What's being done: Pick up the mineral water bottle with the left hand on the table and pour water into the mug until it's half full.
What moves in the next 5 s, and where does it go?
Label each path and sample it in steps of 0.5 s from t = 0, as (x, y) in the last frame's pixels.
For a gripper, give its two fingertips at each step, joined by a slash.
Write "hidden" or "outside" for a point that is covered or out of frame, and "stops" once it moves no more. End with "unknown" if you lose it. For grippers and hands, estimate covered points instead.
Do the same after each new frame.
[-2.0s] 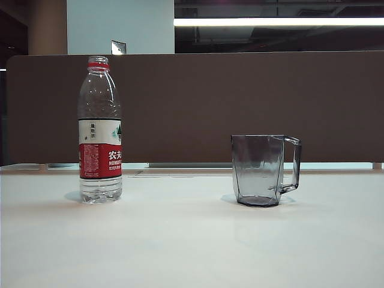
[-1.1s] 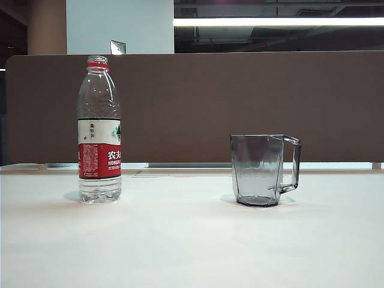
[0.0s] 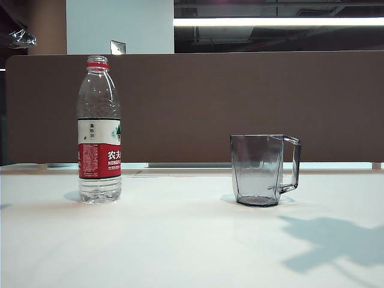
clear water bottle with red label: (100, 130) (100, 130) (100, 130) (100, 130) (100, 130) (100, 130) (100, 130) (97, 130) (97, 130) (97, 130) (113, 120)
robot's left gripper: (29, 40)/(32, 39) (23, 67)/(67, 52) (36, 91)/(80, 78) (59, 99)/(101, 90) (74, 115)/(115, 109) (81, 132)/(120, 128) (84, 140)/(124, 137) (96, 139)/(116, 137) (96, 138)/(116, 136) (96, 138)/(116, 136) (111, 125)/(130, 123)

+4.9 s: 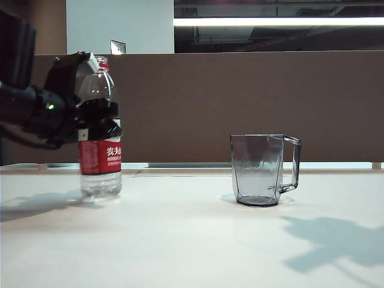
clear water bottle with red label: (100, 128) (151, 98) (185, 112) (205, 120) (214, 123) (211, 123) (208, 125) (206, 125) stops
robot's left gripper: (101, 134)/(121, 132) (153, 104)/(171, 104) (185, 114)/(201, 120) (214, 115)/(227, 127) (215, 122)/(224, 138) (215, 119)/(221, 139) (213, 115)/(216, 137) (212, 115)/(214, 137) (212, 115)/(212, 137) stops

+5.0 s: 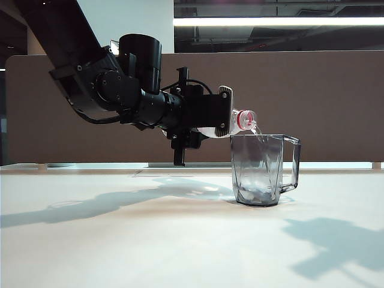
clear water bottle with red label: (206, 122) (205, 122) (205, 121) (205, 120) (205, 119) (205, 118) (205, 118) (199, 108) (182, 85) (121, 92) (111, 109)
robot's left gripper: (213, 113)/(212, 135) (212, 112)/(211, 135) (212, 112)/(211, 134) (212, 111)/(211, 134) (212, 110)/(211, 133) (212, 109)/(211, 131) (212, 109)/(211, 131) (210, 107)/(213, 129) (182, 85)/(196, 98) (122, 95)/(140, 97) (111, 117)/(131, 114)

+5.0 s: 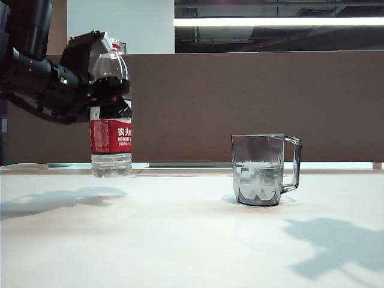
clear water bottle with red label: (111, 109) (101, 127) (100, 128) (101, 130) stops
robot's left gripper: (111, 116)/(131, 114) (101, 136)/(122, 134) (100, 134)/(120, 132) (102, 139)/(122, 138) (93, 142)/(132, 140) (83, 136)/(123, 133) (65, 124)/(106, 119) (58, 106)/(59, 106) (28, 71)/(31, 70) outside/(2, 60) outside
robot's right gripper: outside outside outside outside outside outside outside (345, 2)/(345, 2) (358, 16)/(358, 16) (361, 6)/(361, 6) (361, 6)/(361, 6)

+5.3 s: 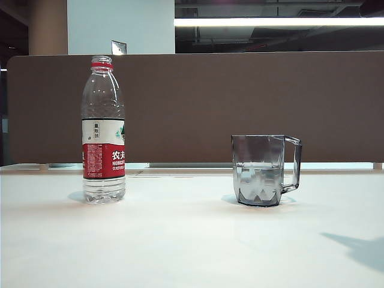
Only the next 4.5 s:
robot's right gripper: (361, 6)/(361, 6) (361, 6)/(361, 6) (361, 6)/(361, 6) (361, 6)/(361, 6) (361, 6)/(361, 6) (381, 55)/(381, 55) outside outside outside outside

